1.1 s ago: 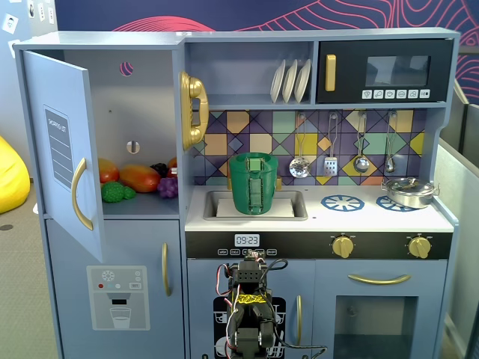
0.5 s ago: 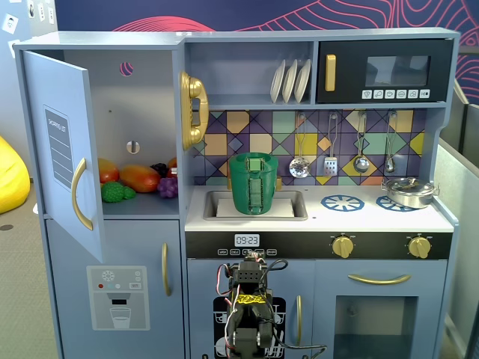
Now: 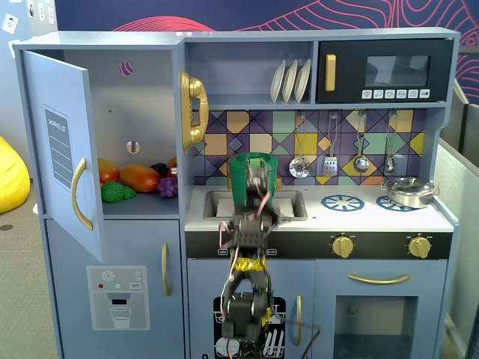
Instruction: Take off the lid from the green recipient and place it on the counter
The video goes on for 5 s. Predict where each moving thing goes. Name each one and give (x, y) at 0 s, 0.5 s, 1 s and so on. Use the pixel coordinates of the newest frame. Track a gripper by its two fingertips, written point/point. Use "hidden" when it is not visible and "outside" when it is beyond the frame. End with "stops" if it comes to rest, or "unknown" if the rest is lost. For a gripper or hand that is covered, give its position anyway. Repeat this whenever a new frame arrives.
green round lid: (254, 162) (254, 162) (254, 162) (284, 155) (314, 148) (336, 179) (340, 200) (338, 209) stops
black robot gripper: (250, 191)/(270, 191) (246, 165)/(267, 165) (249, 162)/(262, 162) (275, 156)/(288, 157) (300, 150)/(314, 152) (321, 180)/(334, 182) (325, 197)/(338, 200) (324, 205)/(339, 208) (292, 201)/(309, 204) (249, 219)/(263, 219) (249, 254)/(257, 254)

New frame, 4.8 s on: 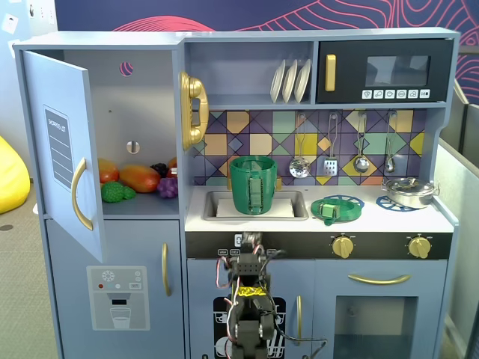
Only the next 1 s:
black robot gripper: (249, 249)/(259, 249) (248, 262)/(254, 262) (247, 262)/(253, 262)

